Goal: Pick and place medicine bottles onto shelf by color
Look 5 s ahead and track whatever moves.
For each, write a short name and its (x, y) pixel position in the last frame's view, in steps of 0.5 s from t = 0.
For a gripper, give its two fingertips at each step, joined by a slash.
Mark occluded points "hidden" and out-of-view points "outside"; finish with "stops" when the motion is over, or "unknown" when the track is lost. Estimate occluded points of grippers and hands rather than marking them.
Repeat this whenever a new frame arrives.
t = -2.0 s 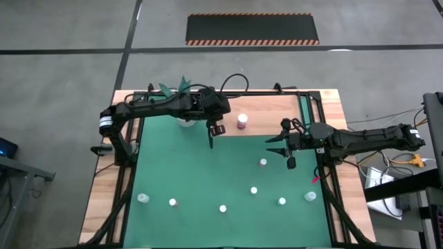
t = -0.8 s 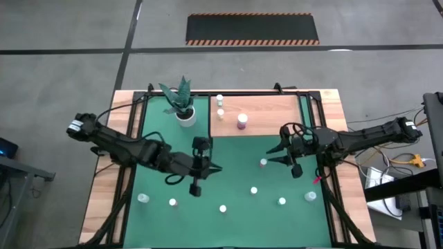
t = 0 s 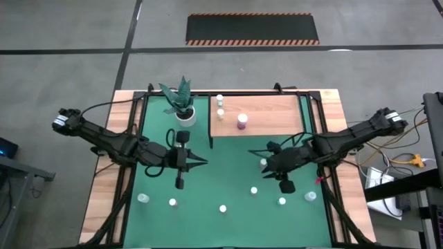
yellow-label medicine bottle: (254, 191) hidden hidden hidden hidden hidden (234, 184) hidden hidden hidden hidden
robot's left gripper: (208, 162)/(208, 162) (207, 160)/(207, 161) (205, 159)/(205, 159) (200, 157)/(200, 157) (198, 157)/(198, 157) (198, 159)/(198, 160) (190, 154)/(190, 154) stops
robot's right gripper: (263, 178)/(262, 175) (260, 193)/(258, 184) (255, 196)/(254, 187) (252, 196)/(251, 187) (252, 195)/(252, 190) (244, 197)/(244, 191) (228, 169)/(228, 163) (218, 136)/(219, 131) (220, 130)/(221, 126) stops

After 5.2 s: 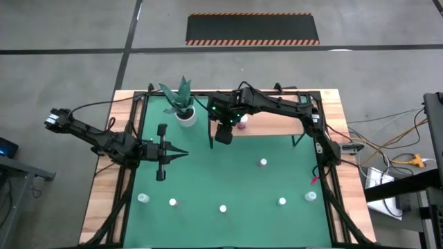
robot's right gripper: (221, 129)/(222, 124) (219, 126)/(222, 119) (220, 123)/(222, 117) (220, 121)/(220, 121) (220, 120)/(220, 120) (225, 148)/(225, 148) (245, 170)/(245, 170) (263, 171)/(265, 169) (264, 167)/(272, 162) (259, 165)/(266, 160) (259, 163)/(266, 159)

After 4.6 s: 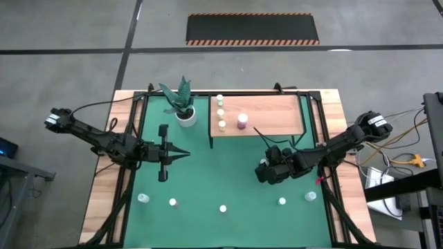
red-label medicine bottle: (263, 163) (263, 163) (261, 170) (261, 165) (268, 140) hidden hidden hidden (271, 129) hidden hidden
robot's right gripper: (258, 165)/(266, 160) (260, 163)/(266, 159) (259, 164)/(263, 161) (250, 172)/(252, 168) (271, 128)/(275, 125) (269, 127)/(273, 124) (269, 127)/(273, 124) (268, 127)/(272, 124) (268, 127)/(274, 122) (266, 124)/(274, 119) (262, 128)/(268, 122)

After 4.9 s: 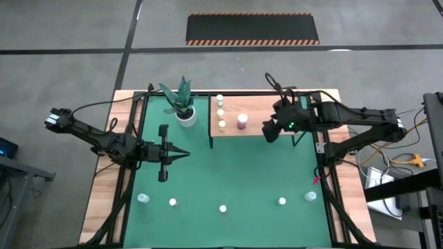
teal-label medicine bottle: (282, 202) (282, 202) (282, 202) hidden hidden hidden hidden hidden (242, 172) (243, 118) hidden
robot's right gripper: (263, 123)/(270, 118) (265, 160)/(269, 154) (272, 192)/(280, 185) (277, 205)/(285, 197) (279, 206)/(287, 198) (278, 206)/(283, 200) (280, 204)/(283, 201) (267, 214)/(269, 210) (243, 172)/(244, 167) (251, 107)/(254, 104) (263, 93)/(266, 91)

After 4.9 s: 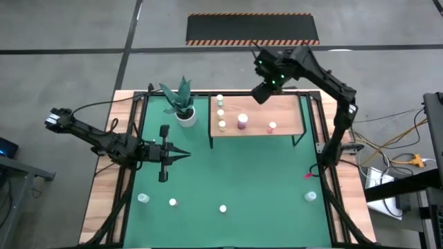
robot's left gripper: (190, 154)/(190, 154) (190, 154)/(190, 154) (190, 154)/(190, 154) (190, 154)/(190, 154) (190, 154)/(190, 154) (190, 154)/(190, 154) (190, 154)/(190, 154) (200, 169)/(200, 169) (204, 187)/(204, 187) (206, 181)/(206, 181) (206, 181)/(206, 181)
robot's right gripper: (263, 93)/(266, 91) (262, 96)/(264, 94) (266, 96)/(269, 94) (266, 99)/(270, 95) (264, 97)/(269, 92) (257, 106)/(262, 100) (250, 147)/(252, 138) (244, 186)/(243, 178) (236, 200)/(234, 191) (229, 208)/(226, 196) (223, 217)/(220, 205)

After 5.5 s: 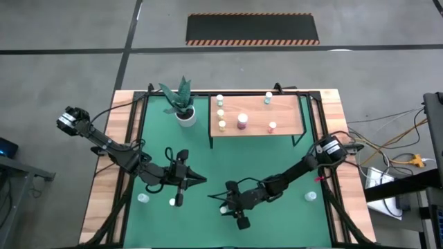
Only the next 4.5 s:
orange-label medicine bottle: (224, 210) (231, 205) (239, 199) (242, 197) (243, 199) (242, 197) (244, 195) (247, 197) (254, 207) (257, 211)
robot's left gripper: (206, 181)/(206, 181) (206, 181)/(206, 181) (217, 204)/(217, 204) (223, 223)/(223, 223) (220, 216)/(220, 216) (216, 209)/(216, 209) (215, 206)/(215, 206) (220, 210)/(220, 210) (226, 233)/(226, 233) (223, 236)/(223, 236)
robot's right gripper: (220, 214)/(219, 208) (222, 212)/(221, 206) (237, 204)/(235, 198) (240, 201)/(238, 196) (241, 204)/(239, 198) (240, 201)/(238, 196) (240, 201)/(238, 195) (245, 198)/(243, 191) (253, 212)/(250, 206) (256, 216)/(254, 210)

